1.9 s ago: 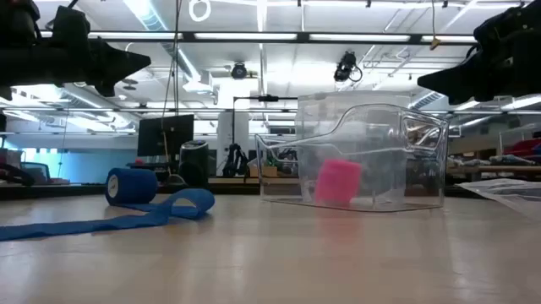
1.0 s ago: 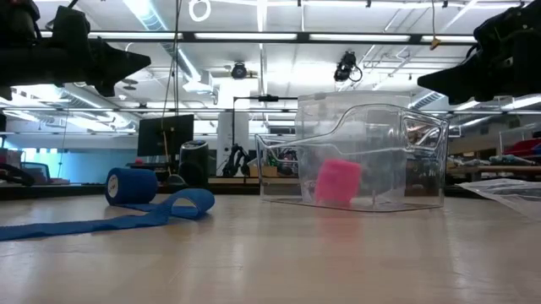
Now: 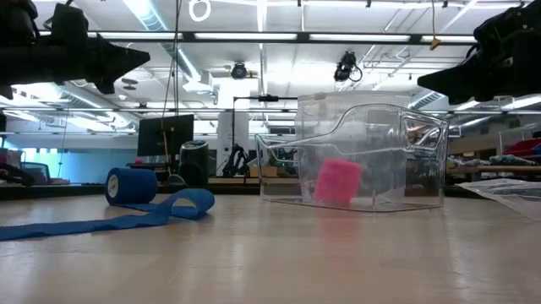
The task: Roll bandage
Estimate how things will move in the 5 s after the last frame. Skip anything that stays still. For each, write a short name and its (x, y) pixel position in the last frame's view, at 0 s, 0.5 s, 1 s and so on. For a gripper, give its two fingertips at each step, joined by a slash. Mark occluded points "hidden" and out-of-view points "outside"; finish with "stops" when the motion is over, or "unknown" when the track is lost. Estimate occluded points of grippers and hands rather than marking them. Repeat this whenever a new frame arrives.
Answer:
clear plastic bin: (355, 164) (355, 164) (355, 164) (355, 164) (357, 164) (359, 164) (359, 164) (356, 163) (328, 163) (313, 169) (316, 170)
plastic bag with pink roll: (351, 152) (351, 152) (351, 152) (351, 152) (352, 152) (354, 152) (354, 152) (347, 152) (327, 152) (326, 161) (326, 161)
robot's left gripper: (150, 57)/(150, 57) (146, 40)/(145, 39) (145, 38)/(145, 37) (146, 36)/(146, 34) (195, 55)/(194, 52) (260, 119)/(264, 112) (290, 146)/(295, 144) (292, 157)/(296, 155) (284, 157)/(284, 157) (262, 163)/(262, 163) (258, 144)/(265, 143)
robot's right gripper: (419, 82)/(418, 82) (419, 82)/(418, 82) (419, 82)/(418, 82) (418, 70)/(418, 71) (418, 62)/(418, 62) (418, 63)/(418, 63) (418, 66)/(418, 66) (418, 69)/(418, 69) (418, 69)/(418, 69) (418, 70)/(417, 70) (408, 83)/(408, 83)

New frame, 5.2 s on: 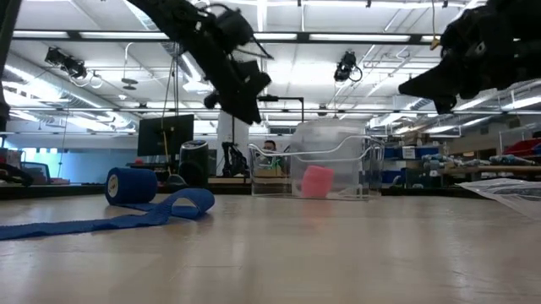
clear plastic bin: (317, 171) (315, 171) (307, 171) (305, 172) stops
plastic bag with pink roll: (326, 160) (326, 161) (320, 162) (307, 165) stops
robot's left gripper: (252, 124)/(259, 123) (256, 86)/(260, 78) (244, 95)/(247, 86) (240, 102)/(242, 94) (241, 94)/(241, 83) (233, 52)/(225, 33) (195, 17)/outside (146, 61)/(126, 33) (104, 90)/(103, 89) outside outside
robot's right gripper: (399, 90)/(399, 90) (362, 130)/(362, 130) (356, 152)/(356, 152) (357, 153)/(358, 153) (354, 134)/(354, 134) (345, 116)/(345, 116) (351, 101)/(349, 104) (359, 96)/(357, 99) (363, 102)/(361, 105) stops

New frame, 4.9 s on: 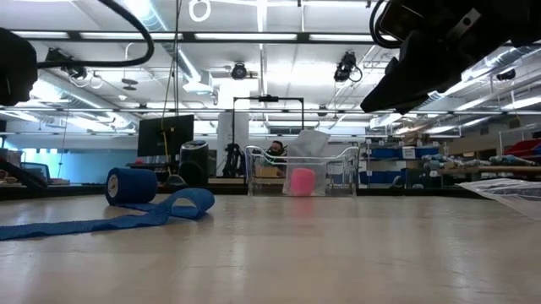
blue bandage: (139, 205) (139, 205) (139, 205) (101, 195) (173, 153) (215, 161) (244, 182) (263, 200) (248, 201) (240, 201) (237, 201)
robot's left gripper: outside outside outside outside (226, 29)/(226, 29) (328, 68)/(328, 68) (398, 118)/(398, 118) (407, 170)/(407, 170) (413, 164)/(416, 163) (394, 143)/(396, 142) (331, 83)/(331, 83)
robot's right gripper: (364, 104)/(362, 107) (364, 104)/(362, 107) (364, 104)/(361, 107) (358, 91)/(356, 94) (356, 40)/(354, 44) outside (376, 1)/(375, 4) (388, 31)/(388, 34) (393, 46)/(393, 49) (401, 74)/(402, 76) (403, 151)/(403, 151)

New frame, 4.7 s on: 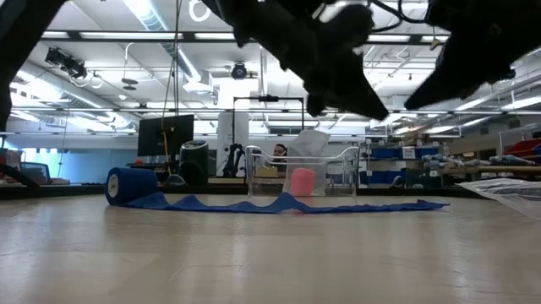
robot's left gripper: (385, 116)/(386, 116) (288, 47)/(288, 46) (202, 34)/(202, 34) (159, 39)/(159, 39) (100, 105)/(100, 105) (100, 171)/(108, 161) (114, 180)/(125, 167) (151, 123)/(158, 105) (160, 85)/(165, 66) (152, 63)/(157, 49) (182, 50)/(185, 38)
robot's right gripper: (406, 108)/(405, 108) (395, 172)/(395, 172) (400, 208)/(400, 208) (420, 208)/(420, 208) (414, 176)/(415, 176) (392, 140)/(392, 141) (388, 136)/(388, 137) (386, 135)/(386, 136) (376, 127)/(376, 129) (373, 124)/(374, 125) (370, 119)/(370, 120)

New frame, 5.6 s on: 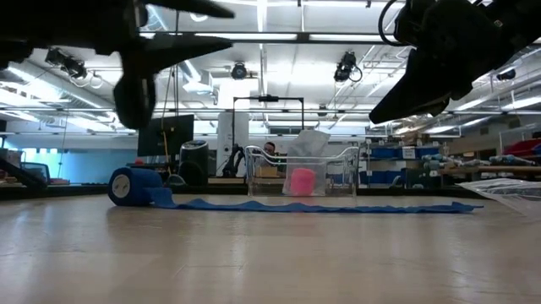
blue bandage: (246, 201) (246, 201) (246, 201) (246, 201) (246, 201) (246, 200) (237, 184) (223, 150) (241, 130) (258, 110) (272, 95)
robot's left gripper: (233, 41)/(234, 14) (225, 43)/(225, 34) (130, 128)/(130, 128) (104, 142)/(104, 142) (91, 157)/(96, 162) (110, 177)/(120, 183) (146, 164)/(149, 165) (172, 68)/(173, 69) outside outside outside
robot's right gripper: (370, 118)/(370, 119) (370, 116)/(371, 118) (371, 115)/(371, 117) (371, 115)/(371, 117) (369, 113)/(369, 114) (368, 111)/(368, 112) (363, 103)/(363, 105) (321, 26)/(321, 27) outside outside outside

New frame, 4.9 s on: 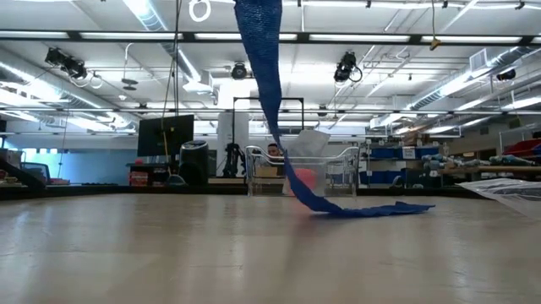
blue bandage: (272, 95) (271, 95) (275, 94) (266, 90) (265, 91) (262, 86) (259, 81) (268, 80) (273, 82) (238, 86) (201, 93)
robot's right gripper: outside outside outside outside outside outside outside outside outside outside (362, 142)/(357, 147)

